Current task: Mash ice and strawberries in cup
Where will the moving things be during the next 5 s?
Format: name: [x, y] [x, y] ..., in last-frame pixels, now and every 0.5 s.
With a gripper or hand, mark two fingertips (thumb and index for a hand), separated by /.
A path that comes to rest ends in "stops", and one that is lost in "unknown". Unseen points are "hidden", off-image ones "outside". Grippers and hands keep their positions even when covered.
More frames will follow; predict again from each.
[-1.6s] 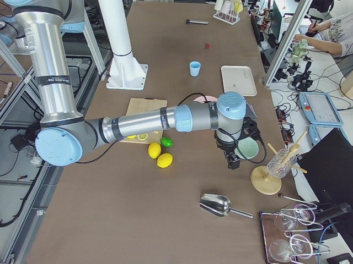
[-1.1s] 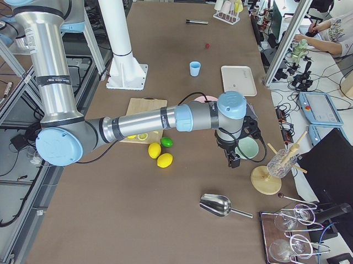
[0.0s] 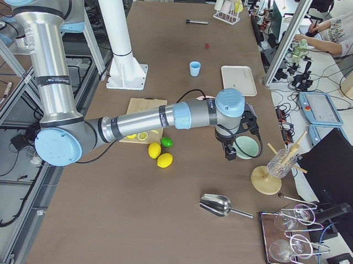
clear ice cube: hidden hidden hidden [206, 113] [206, 113] [206, 113] [206, 113] [206, 113] [206, 113] [208, 98] [211, 79]
robot's right gripper: [220, 138]/[228, 156] [221, 124]/[228, 141] [218, 103]/[224, 117] [212, 94]/[216, 106] [204, 99]/[208, 109] [202, 103]/[205, 112] [202, 106]/[205, 114] [203, 108]/[206, 114] [204, 109]/[206, 114] [207, 101]/[209, 106] [211, 74]/[212, 79]

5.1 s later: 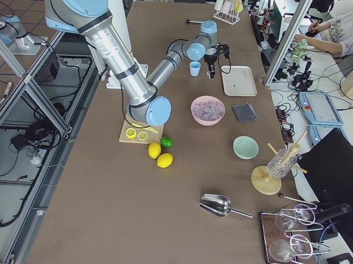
clear ice cube: [211, 77] [204, 71] [198, 65] hidden hidden hidden hidden hidden hidden hidden hidden
hand on the right: [312, 30]/[309, 31] [310, 27]/[308, 28] [309, 24]/[306, 26] [308, 23]/[306, 25] [309, 24]/[306, 26] [310, 25]/[307, 26] [312, 29]/[309, 31] stops
robot's right gripper: [211, 72]/[212, 77] [204, 59]/[203, 63] [199, 61]/[199, 65] [199, 60]/[199, 64] [203, 54]/[203, 63] [215, 59]/[217, 69] [218, 96]/[222, 107] [214, 102]/[217, 113] [212, 106]/[216, 116] [211, 108]/[215, 118] [211, 108]/[215, 118]

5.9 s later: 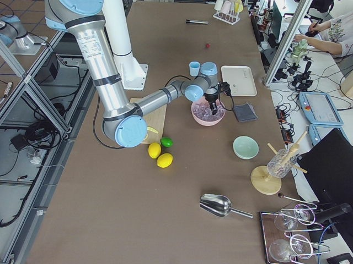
clear ice cube: [214, 114] [211, 93] [208, 72] [205, 58] [202, 60] [199, 62] [197, 64] [196, 65] hidden hidden hidden
robot's left gripper: outside outside outside outside/[213, 1] outside/[215, 2] outside/[216, 3] outside/[216, 4] outside/[216, 4] [218, 2]/[216, 7] [214, 21]/[213, 26] [211, 33]/[210, 39]
robot's right gripper: [212, 109]/[214, 114] [213, 96]/[215, 101] [212, 66]/[212, 71] [205, 53]/[205, 57] [201, 56]/[201, 60] [199, 59]/[199, 63] [198, 61]/[198, 65] [196, 62]/[196, 66] [199, 57]/[199, 65] [220, 59]/[221, 70] [229, 103]/[237, 118]

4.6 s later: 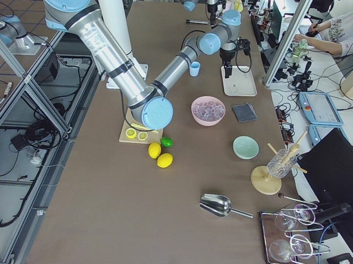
robot's left gripper: [213, 25]/[212, 30] [212, 36]/[211, 42] [213, 41]/[211, 47] [209, 44]/[208, 49] [207, 45]/[206, 50] [207, 48]/[206, 50] [209, 47]/[208, 49] [207, 52]/[206, 53] [198, 61]/[198, 63] [194, 64]/[194, 65] [194, 63]/[194, 65]
robot's right gripper: [224, 68]/[227, 80] [227, 114]/[235, 131] [215, 139]/[225, 156] [215, 140]/[225, 157] [215, 139]/[225, 156] [214, 140]/[223, 158] [214, 142]/[223, 159] [211, 145]/[220, 163] [210, 146]/[219, 164] stops

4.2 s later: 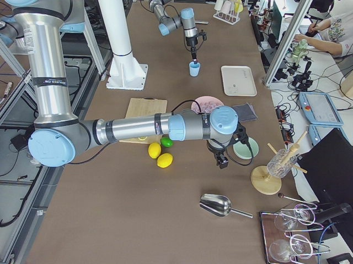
robot's left gripper: [196, 63]/[196, 64] [194, 64]/[193, 65] [195, 61]/[195, 64] [201, 45]/[201, 50] [205, 19]/[205, 24] [201, 13]/[200, 18] [199, 15]/[198, 19] [199, 16]/[198, 20] [199, 18]/[198, 22] [199, 20]/[197, 24] [198, 24]/[197, 25]
robot's right gripper: [210, 145]/[219, 164] [209, 146]/[218, 164] [208, 147]/[216, 165] [207, 146]/[216, 164] [207, 144]/[216, 162] [205, 146]/[215, 164] [203, 149]/[213, 166] [200, 148]/[210, 166] [200, 148]/[210, 165] [196, 147]/[206, 164] [195, 146]/[205, 164]

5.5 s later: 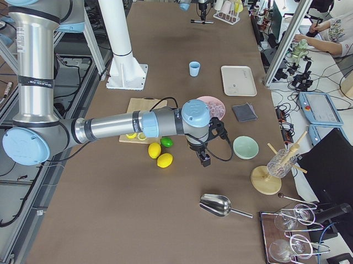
steel muddler with black tip: [202, 22] [211, 21] [221, 20] [227, 23] [226, 25] [226, 27] [223, 30] [220, 33] [219, 35] [216, 40] [215, 44]
robot's left gripper: [203, 24]/[203, 25] [219, 17]/[219, 18] [223, 21]/[223, 22] [229, 22]/[229, 23] [232, 22]/[231, 23] [231, 27]/[230, 28] [226, 29]/[225, 31] [223, 32]/[222, 33] [223, 32]/[223, 34] [222, 36]/[222, 38] [217, 44]/[216, 46]
robot's right gripper: [194, 146]/[204, 163] [194, 144]/[204, 161] [194, 149]/[204, 166] [198, 153]/[205, 171] [194, 162]/[199, 181] [194, 168]/[198, 188] [192, 168]/[196, 189] stops

